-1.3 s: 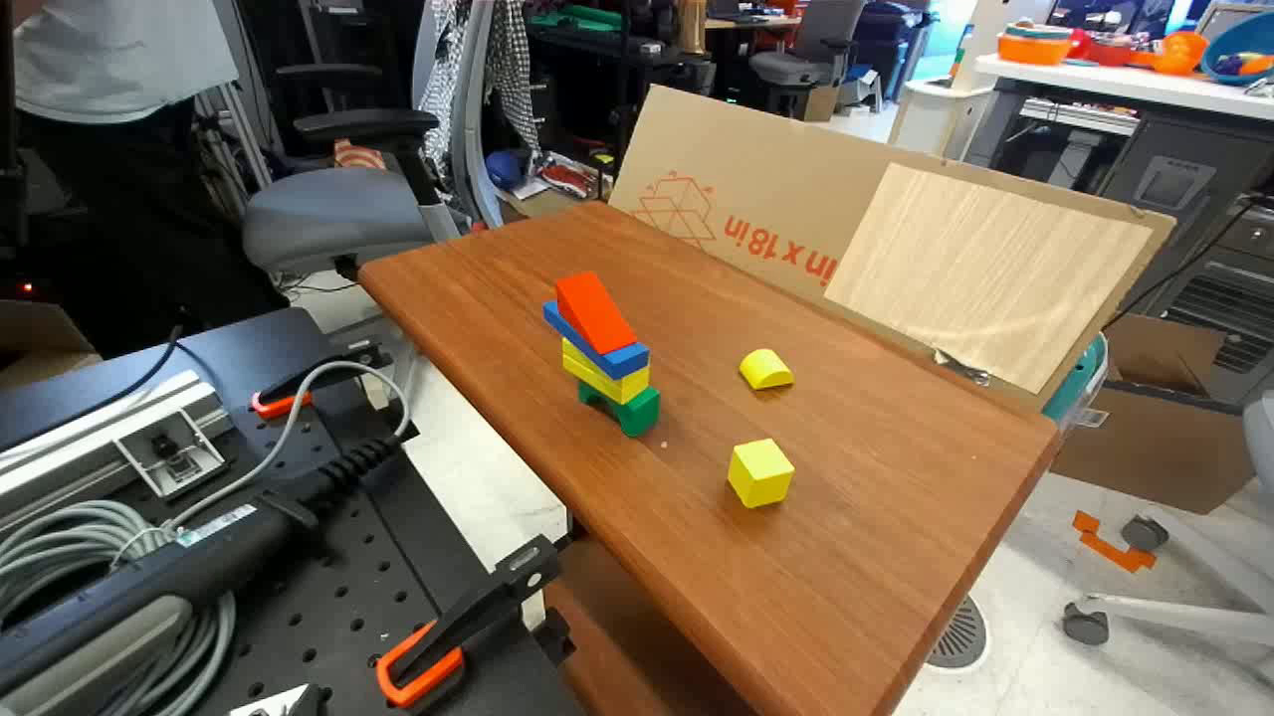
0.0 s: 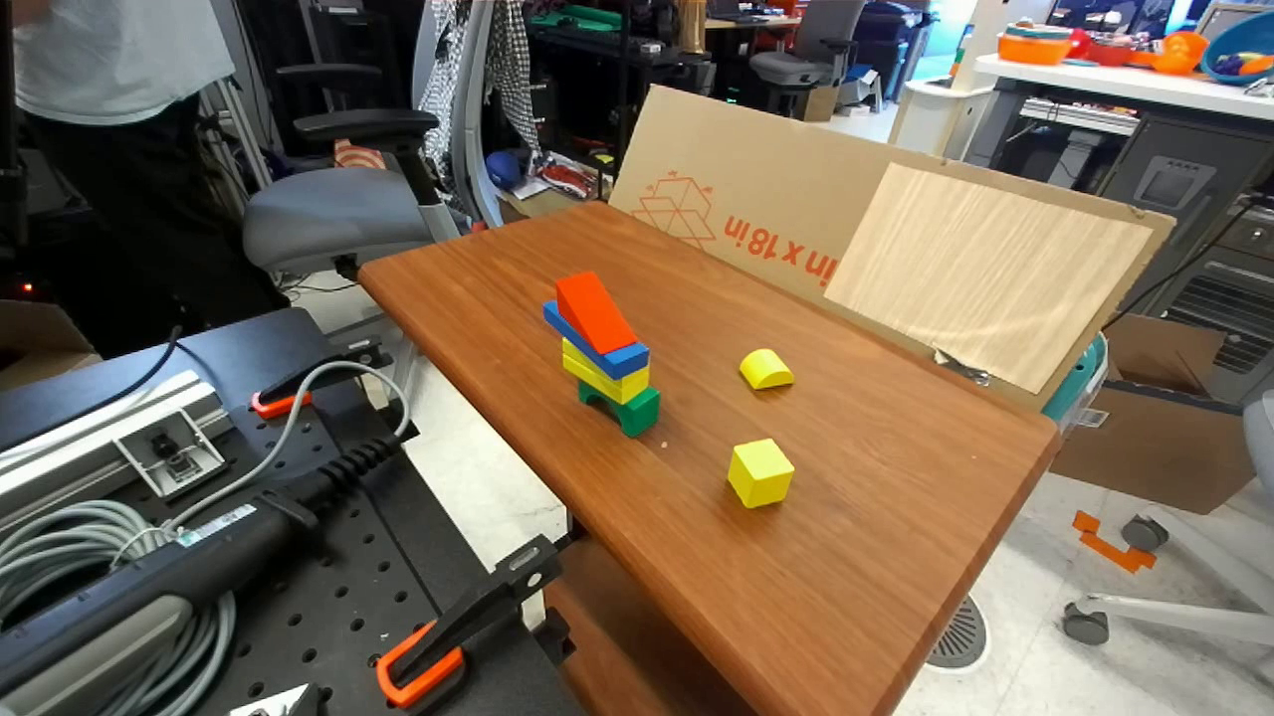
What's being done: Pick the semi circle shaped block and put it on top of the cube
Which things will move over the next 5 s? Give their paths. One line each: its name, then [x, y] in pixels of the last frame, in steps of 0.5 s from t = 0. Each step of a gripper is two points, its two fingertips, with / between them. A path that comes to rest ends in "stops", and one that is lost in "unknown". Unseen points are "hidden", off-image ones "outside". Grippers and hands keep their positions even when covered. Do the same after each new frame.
gripper: outside outside outside outside [713, 171]/[598, 123] [712, 330]/[634, 259] [745, 344]/[676, 281] [787, 377]/[720, 318] [793, 402]/[741, 351] [780, 384]/[754, 359] [764, 393]/[740, 369]

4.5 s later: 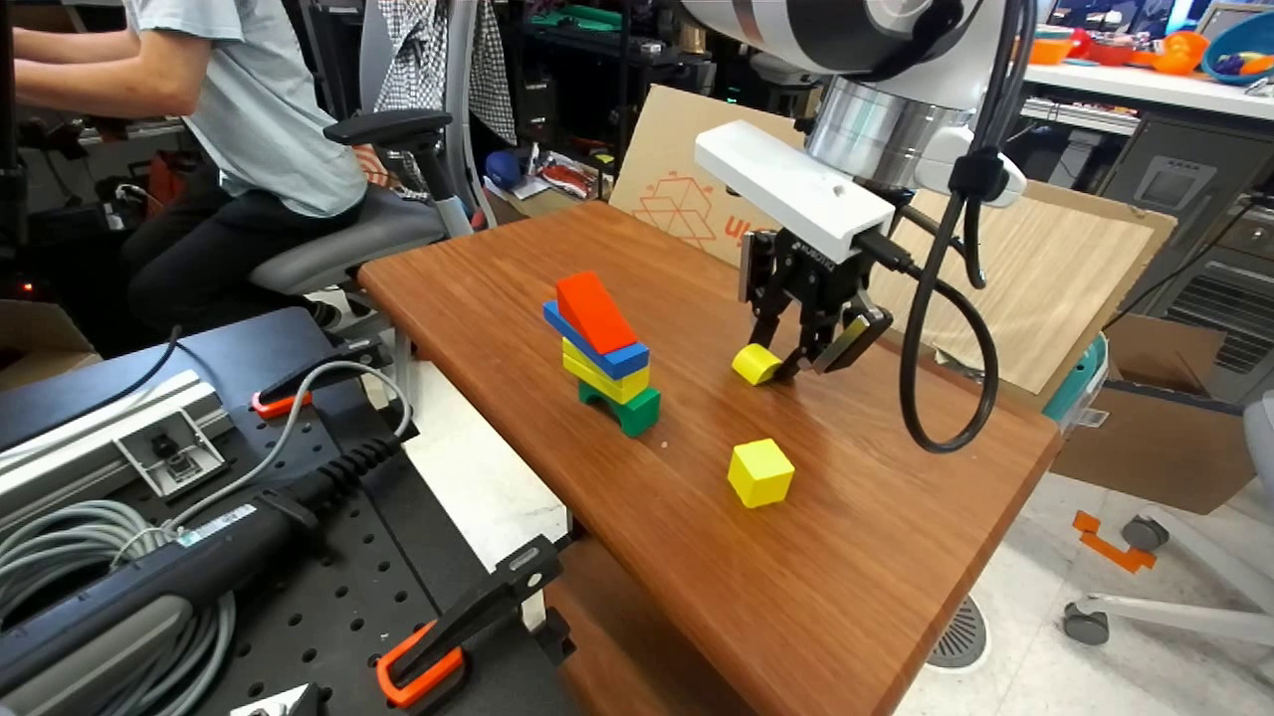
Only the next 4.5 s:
yellow semicircle block: [757, 364] [764, 396] [771, 428] [775, 463] [747, 465] [738, 464] [744, 448] [754, 441] [763, 443] [764, 443]
gripper: [781, 384]/[755, 359] [762, 395]/[738, 371] [780, 426]/[748, 395] [823, 495]/[781, 454] [790, 486]/[752, 448] [766, 488]/[731, 453] [784, 457]/[748, 425] [785, 462]/[750, 431] [802, 468]/[747, 421] [828, 453]/[728, 380]

